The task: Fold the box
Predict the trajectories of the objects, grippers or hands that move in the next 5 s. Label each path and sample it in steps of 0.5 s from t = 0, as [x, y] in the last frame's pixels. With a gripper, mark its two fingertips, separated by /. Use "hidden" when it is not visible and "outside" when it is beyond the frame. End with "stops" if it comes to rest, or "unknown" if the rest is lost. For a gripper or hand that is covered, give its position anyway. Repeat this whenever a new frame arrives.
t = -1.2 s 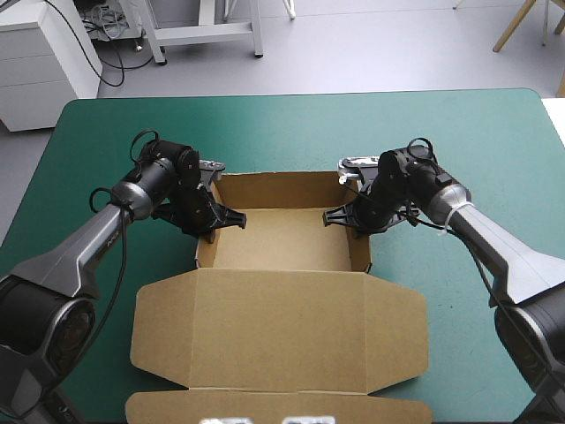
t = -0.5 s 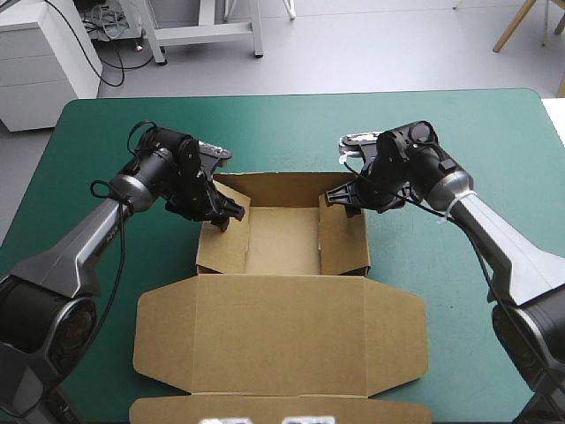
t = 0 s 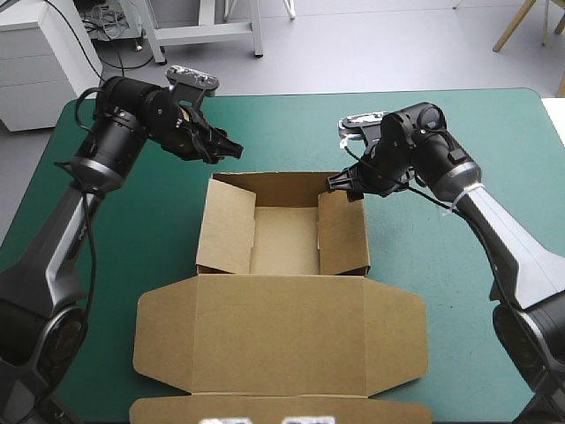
brown cardboard box: [282, 310] [282, 310] [284, 310] [302, 303] [358, 277] [481, 258] [491, 265] [502, 272] stops
left gripper: [209, 161]/[217, 162] [175, 138]/[181, 133] [147, 245]/[154, 240] [131, 332]/[137, 327] [127, 374]/[133, 369] stops
right gripper: [350, 201]/[362, 199] [350, 226]/[364, 223] [352, 238]/[363, 234] [355, 224]/[364, 221] [404, 195]/[413, 193] outside outside outside outside outside [476, 330]/[487, 332]

